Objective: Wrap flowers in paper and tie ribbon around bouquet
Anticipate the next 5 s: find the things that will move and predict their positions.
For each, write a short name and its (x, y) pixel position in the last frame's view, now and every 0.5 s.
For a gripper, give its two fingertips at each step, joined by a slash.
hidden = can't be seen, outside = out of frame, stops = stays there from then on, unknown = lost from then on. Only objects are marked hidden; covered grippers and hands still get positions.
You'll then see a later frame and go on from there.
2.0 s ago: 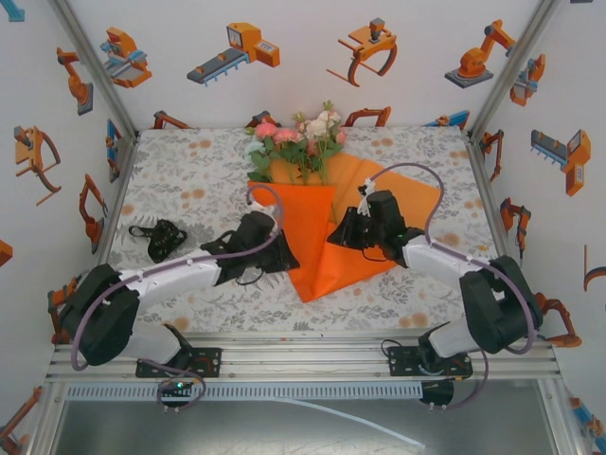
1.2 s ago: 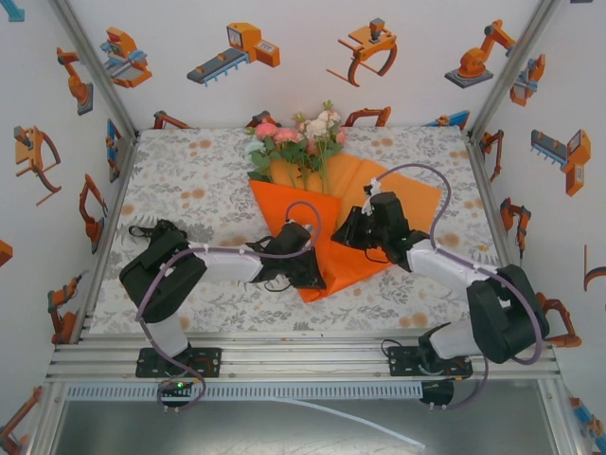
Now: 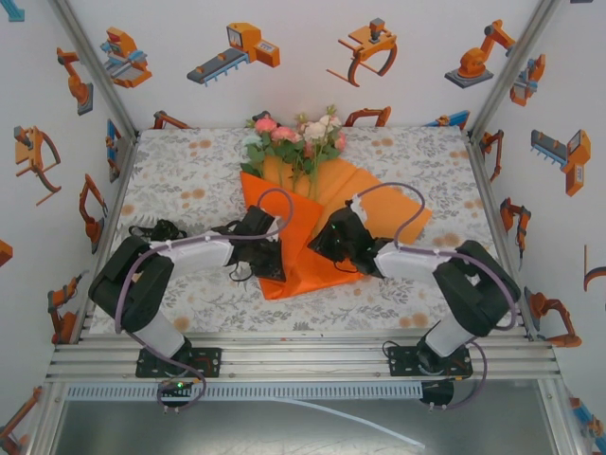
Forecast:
orange wrapping paper: (322, 221) (322, 221) (319, 222) (310, 221) (302, 221) (297, 220) (297, 218) (297, 216) (296, 216) (295, 215) (291, 216)
robot's left gripper: (280, 264)/(284, 265) (289, 266)/(294, 267) (290, 266)/(294, 266) (292, 264)/(296, 265) (294, 264)/(298, 264) (287, 252)/(293, 252) (299, 254)/(305, 255) (304, 255)/(309, 256) (296, 238)/(304, 239) (265, 248)/(273, 248) (276, 252)/(283, 252)
robot's right gripper: (319, 233)/(327, 238) (371, 240)/(399, 252) (372, 253)/(393, 264) (380, 253)/(380, 253) (324, 251)/(324, 251) (327, 241)/(327, 241) (322, 237)/(322, 237) (308, 220)/(308, 220) (309, 217)/(309, 217) (303, 216)/(303, 216) (276, 219)/(276, 219)

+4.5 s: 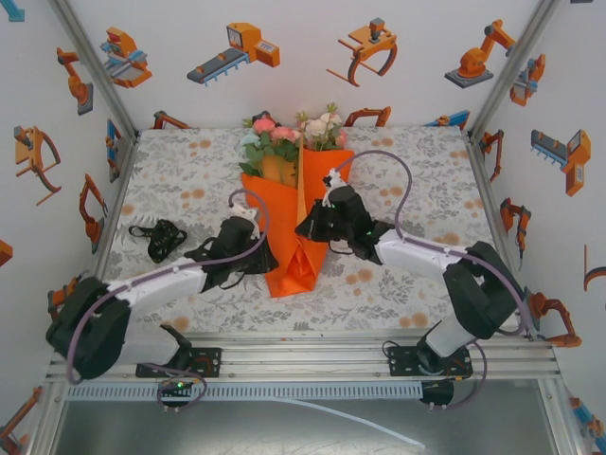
orange wrapping paper: (295, 215) (291, 216) (286, 217) (285, 217) (285, 218) (285, 218) (287, 219) (290, 223) stops
robot's left gripper: (266, 249)/(273, 249) (276, 252)/(283, 252) (245, 239)/(253, 238) (246, 217)/(254, 212) (256, 228)/(261, 224) (258, 229)/(263, 225) (268, 233)/(274, 230) (273, 249)/(279, 247) (284, 263)/(290, 261) (286, 264)/(292, 263) (278, 258)/(287, 257)
robot's right gripper: (303, 216)/(303, 216) (275, 219)/(275, 219) (273, 239)/(273, 239) (261, 242)/(272, 243) (263, 242)/(273, 243) (298, 278)/(299, 278) (299, 253)/(301, 253) (310, 265)/(312, 266) (318, 237)/(320, 238) (329, 188)/(331, 189) (338, 156)/(341, 158)

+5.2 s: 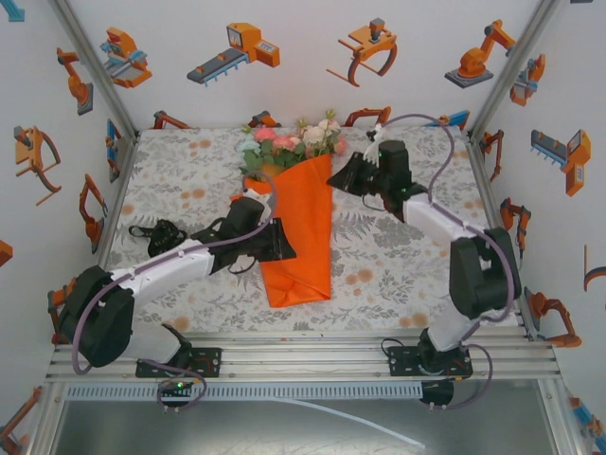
black ribbon with lettering: (162, 238) (162, 238) (162, 238) (162, 238) (162, 238) (162, 238) (162, 238) (162, 238) (162, 238) (190, 222) (237, 196)
robot's left gripper: (282, 240)/(291, 239) (276, 272)/(284, 271) (281, 275)/(288, 274) (267, 246)/(275, 247) (274, 252)/(281, 251) (274, 256)/(282, 255) (261, 213)/(272, 210) (172, 179)/(185, 172) (139, 216)/(152, 208) (148, 211)/(148, 211) (234, 146)/(234, 146)
robot's right gripper: (335, 170)/(338, 171) (313, 266)/(317, 266) (311, 280)/(315, 280) (290, 254)/(294, 254) (288, 271)/(292, 270) (315, 242)/(319, 243) (314, 215)/(321, 216) (330, 205)/(344, 206) (332, 213)/(348, 214) (333, 207)/(348, 209) (302, 186)/(318, 179)

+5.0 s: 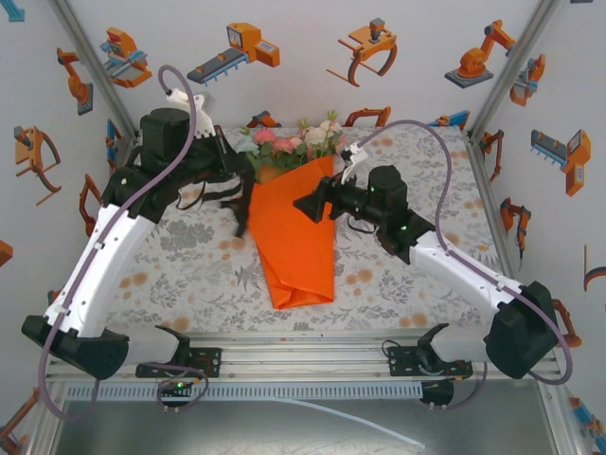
black ribbon with lettering: (237, 196) (263, 214) (260, 222) (253, 227) (250, 227) (262, 227) (298, 229) (305, 228) (305, 234) (304, 266) (302, 327)
robot's left gripper: (235, 146)/(235, 146) (226, 152)/(227, 152) (225, 164)/(225, 164) (221, 170)/(222, 170) (223, 171)/(223, 171) (171, 171)/(198, 168) (213, 225)/(231, 223) (247, 223)/(264, 219) (239, 212)/(239, 212) (48, 257)/(48, 257) (81, 262)/(82, 260)
robot's right gripper: (301, 185)/(317, 178) (295, 178)/(311, 167) (282, 191)/(292, 180) (250, 225)/(259, 212) (237, 217)/(241, 207) (311, 165)/(311, 165) (409, 159)/(409, 159) (411, 163)/(411, 163) (425, 165)/(425, 165) (574, 251)/(574, 251) (558, 241)/(558, 241)

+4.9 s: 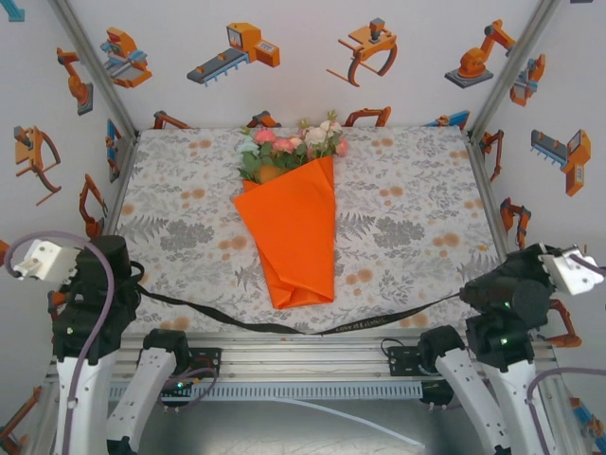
orange wrapping paper: (293, 228) (293, 228) (293, 228) (293, 228) (293, 228) (296, 227) (298, 228) (297, 229) (295, 240) (295, 248) (295, 250)
bunch of pink and white flowers: (293, 164) (293, 164) (293, 164) (293, 164) (293, 164) (294, 163) (294, 164) (292, 166) (295, 176) (296, 182) (296, 183)
black ribbon with lettering: (301, 329) (306, 321) (312, 313) (317, 305) (326, 305) stops
robot's left gripper: (70, 261)/(71, 259) (120, 244)/(121, 243) (131, 251)/(134, 245) (136, 212)/(151, 188) (242, 237)/(261, 225) (255, 243)/(267, 235) (262, 246)/(271, 239) (268, 245)/(268, 245) (261, 244)/(261, 244) (257, 261)/(257, 261) (242, 261)/(254, 254)
robot's right gripper: (572, 251)/(572, 251) (532, 224)/(532, 224) (500, 197)/(506, 205) (445, 166)/(458, 181) (343, 231)/(358, 240) (329, 238)/(341, 245) (334, 241)/(338, 245) (335, 240)/(338, 242) (335, 241)/(336, 242) (336, 269)/(339, 270) (348, 255)/(362, 263)

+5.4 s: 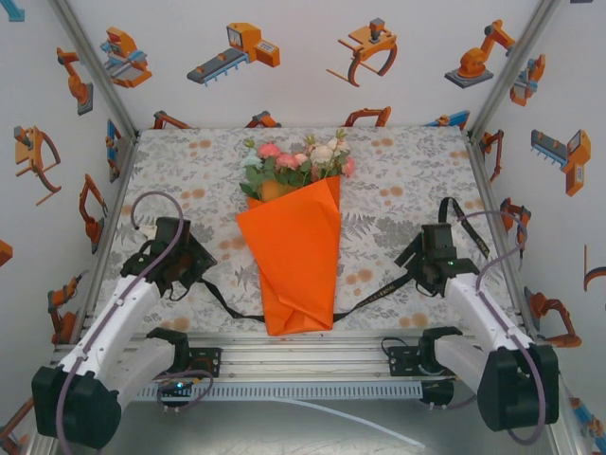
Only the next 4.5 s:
black ribbon with lettering: (326, 308) (325, 307) (324, 305) (321, 291) (317, 277) (317, 275) (317, 275) (316, 274) (310, 269) (309, 270)
robot's left gripper: (185, 263)/(198, 252) (158, 287)/(179, 268) (171, 266)/(179, 258) (175, 236)/(175, 236) (168, 223)/(169, 220) (152, 218)/(164, 202) (152, 229)/(168, 214) (144, 238)/(157, 217) (157, 233)/(162, 216) (160, 223)/(160, 223)
robot's right gripper: (412, 256)/(429, 271) (419, 259)/(419, 259) (416, 246)/(416, 246) (414, 221)/(414, 221) (403, 216)/(412, 225) (455, 204)/(464, 218) (450, 202)/(458, 212) (455, 188)/(455, 188) (417, 165)/(417, 165) (407, 172)/(407, 172)

